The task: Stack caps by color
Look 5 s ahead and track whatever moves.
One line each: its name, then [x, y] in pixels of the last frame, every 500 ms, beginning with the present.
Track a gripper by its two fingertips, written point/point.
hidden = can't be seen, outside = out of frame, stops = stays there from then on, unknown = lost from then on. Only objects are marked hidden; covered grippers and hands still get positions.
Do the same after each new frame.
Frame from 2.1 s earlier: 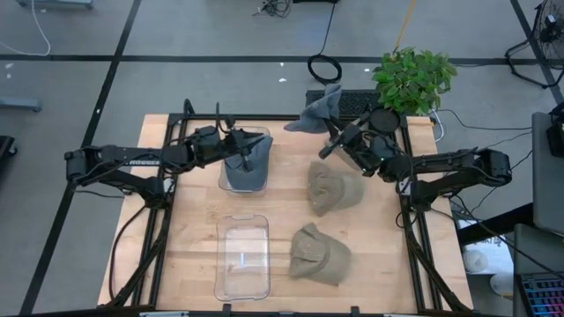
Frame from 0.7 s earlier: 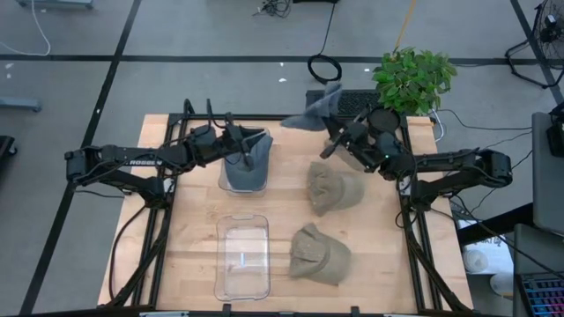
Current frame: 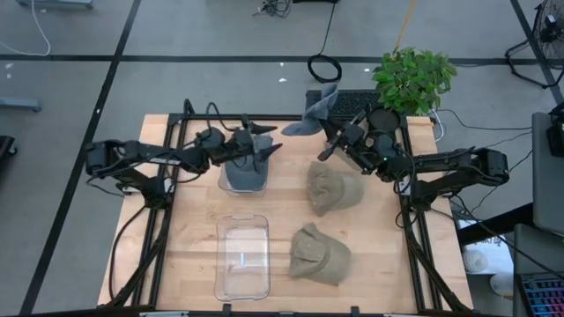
blue cap: [314, 115] [308, 121] [304, 123] [278, 120] [270, 168] [258, 166] [249, 159] stops
robot's left gripper: [278, 129]/[282, 145] [294, 129]/[297, 145] [295, 135]/[296, 138] [266, 125]/[266, 126] [253, 178]/[253, 179] [243, 172]/[243, 172] [230, 164]/[230, 165] [232, 171]/[231, 172] [236, 171]/[236, 172] [241, 160]/[238, 167] [235, 135]/[237, 145]
robot's right gripper: [320, 115]/[320, 115] [313, 121]/[314, 120] [308, 127]/[309, 126] [310, 128]/[314, 123] stops

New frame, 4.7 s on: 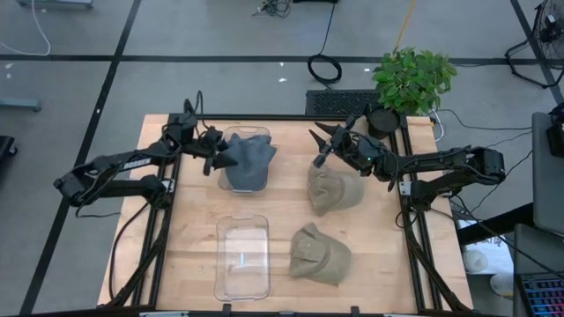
robot's left gripper: [240, 155]/[237, 163] [229, 121]/[233, 131] [245, 164]/[244, 169] [243, 171]/[243, 171] [240, 165]/[240, 165] [242, 157]/[242, 157] [259, 164]/[259, 164] [258, 165]/[258, 165] [259, 165]/[259, 165] [257, 157]/[257, 158] [235, 132]/[236, 132]

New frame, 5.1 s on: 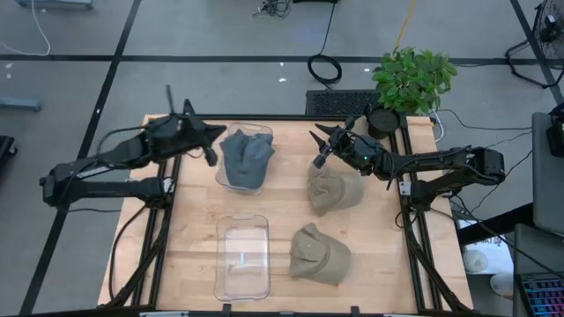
robot's left gripper: [227, 127]/[227, 128] [218, 136]/[218, 137] [206, 143]/[206, 144] stops
robot's right gripper: [310, 131]/[315, 126] [308, 134]/[312, 129] [308, 155]/[311, 148] [324, 175]/[325, 168] [335, 162]/[341, 152] [348, 140]/[359, 133] [344, 144]/[354, 137] [352, 139]/[362, 133] [353, 145]/[363, 138] [351, 146]/[360, 141] [354, 144]/[357, 143]

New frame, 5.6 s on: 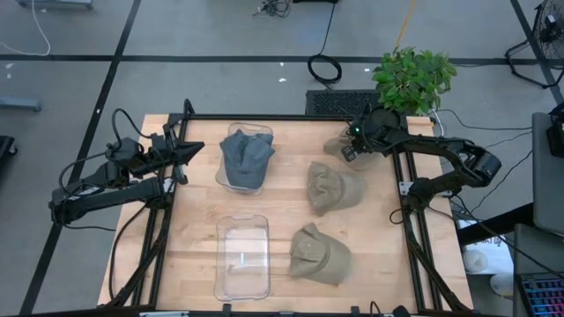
khaki cap: [352, 145] [352, 145] [352, 145] [351, 145] [349, 143] [345, 142] [341, 141] [336, 140] [329, 137] [316, 142] [308, 157]
robot's right gripper: [355, 143]/[355, 143] [354, 142]/[354, 142] [354, 142]/[354, 142] [353, 141]/[353, 140] [351, 139]/[351, 139] [347, 137]/[347, 136] [345, 135]/[346, 134] [339, 134]/[339, 134] [332, 132]/[332, 132] [320, 136]/[320, 136] [312, 151]/[312, 150]

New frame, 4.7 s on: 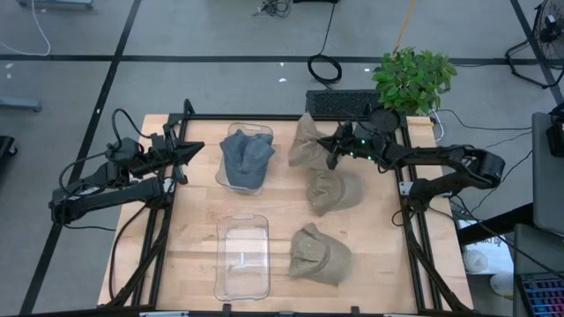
khaki cap: [311, 144] [306, 166] [301, 188] [302, 209] [313, 225] [327, 194] [333, 176] [329, 175] [326, 177] [313, 165] [308, 167]
robot's left gripper: [205, 144]/[206, 145] [205, 144]/[206, 145] [205, 144]/[206, 145] [205, 144]/[206, 145] [205, 144]/[206, 145] [205, 144]/[206, 145] [205, 144]/[206, 145] [205, 144]/[206, 145] [205, 142]/[205, 143] [235, 178]/[234, 179] [259, 189]/[258, 190]
robot's right gripper: [316, 141]/[317, 141] [310, 159]/[310, 159] [308, 183]/[308, 183] [310, 204]/[310, 203] [323, 218]/[323, 218] [341, 196]/[341, 196] [349, 169]/[349, 169] [339, 173]/[339, 173] [336, 174]/[336, 174] [323, 165]/[323, 165] [317, 167]/[317, 167]

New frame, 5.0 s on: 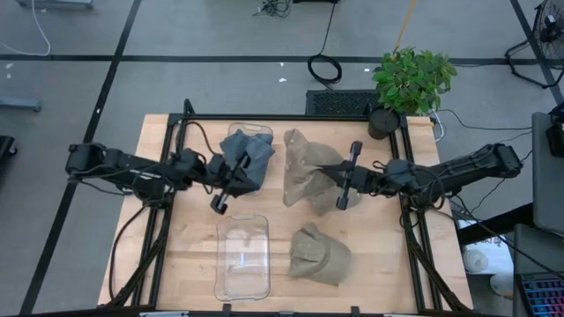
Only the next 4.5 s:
khaki cap: [308, 167] [308, 172] [305, 178] [304, 182] [303, 184] [303, 180] [295, 180] [247, 192] [230, 225] [235, 240]
robot's left gripper: [259, 189]/[258, 190] [270, 188]/[269, 189] [276, 174]/[273, 182] [297, 181]/[292, 191] [300, 190]/[293, 201] [301, 184]/[297, 194] [291, 195]/[291, 196] [265, 195]/[265, 195] [230, 227]/[230, 228] [235, 253]/[235, 254]
robot's right gripper: [317, 167]/[317, 167] [315, 173]/[315, 173] [312, 179]/[312, 179] [311, 178]/[311, 178] [311, 176]/[311, 176] [311, 176]/[311, 176] [311, 179]/[311, 177] [310, 185]/[312, 173] [310, 184]/[313, 170] [310, 178]/[314, 165]

